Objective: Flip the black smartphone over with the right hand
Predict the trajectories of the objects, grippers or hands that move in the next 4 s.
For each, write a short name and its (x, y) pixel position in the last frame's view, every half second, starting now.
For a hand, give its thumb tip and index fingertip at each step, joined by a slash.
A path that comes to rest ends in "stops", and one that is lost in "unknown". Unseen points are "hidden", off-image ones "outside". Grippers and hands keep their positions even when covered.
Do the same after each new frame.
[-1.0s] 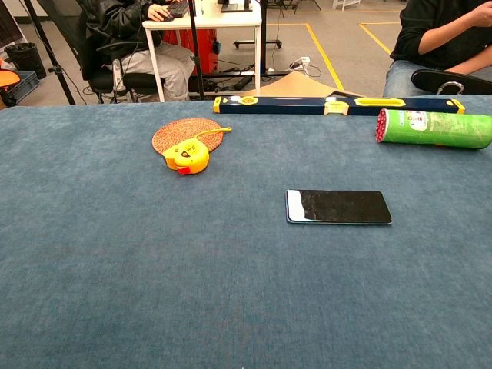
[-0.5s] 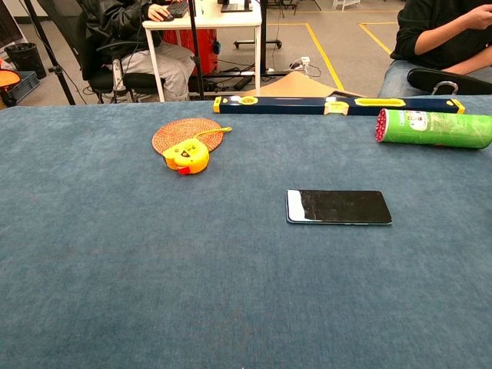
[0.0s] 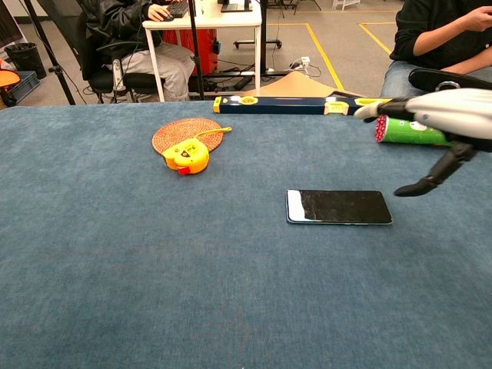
smartphone with black screen and light blue back: (338, 207) (338, 207) (338, 207) (337, 206) (330, 208) (320, 215) stops
robot hand: (395, 193)/(355, 115) (365, 223)/(326, 159) (347, 231)/(312, 176) (341, 226)/(311, 181) (334, 227)/(306, 192) (329, 223)/(304, 199) (334, 196)/(312, 180) (333, 165)/(313, 133) (428, 133)/(403, 77)

